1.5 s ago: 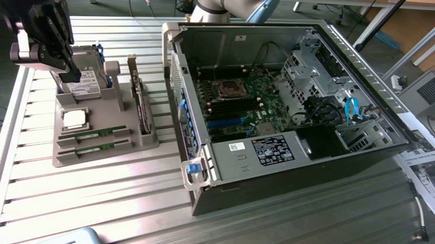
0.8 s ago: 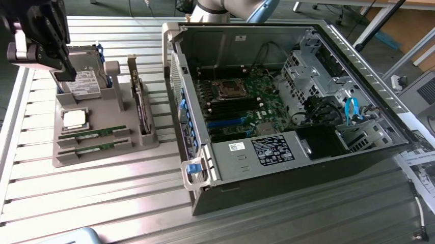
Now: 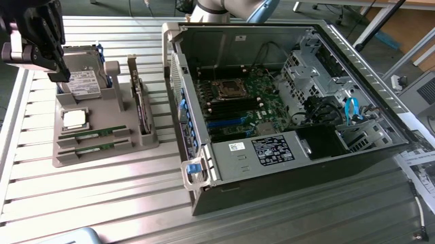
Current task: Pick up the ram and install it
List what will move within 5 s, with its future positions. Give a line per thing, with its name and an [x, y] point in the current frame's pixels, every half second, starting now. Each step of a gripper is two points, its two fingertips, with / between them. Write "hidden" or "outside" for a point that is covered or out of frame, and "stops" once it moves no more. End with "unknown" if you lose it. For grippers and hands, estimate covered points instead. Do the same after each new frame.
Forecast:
gripper: [51, 88]/[51, 88] [51, 88]/[51, 88] [51, 88]/[51, 88] [53, 86]/[49, 90] [55, 83]/[47, 92] [56, 83]/[47, 93] [56, 84]/[48, 94] [57, 86]/[49, 95] [58, 88]/[50, 97] [59, 89]/[51, 99] [60, 91]/[52, 100]

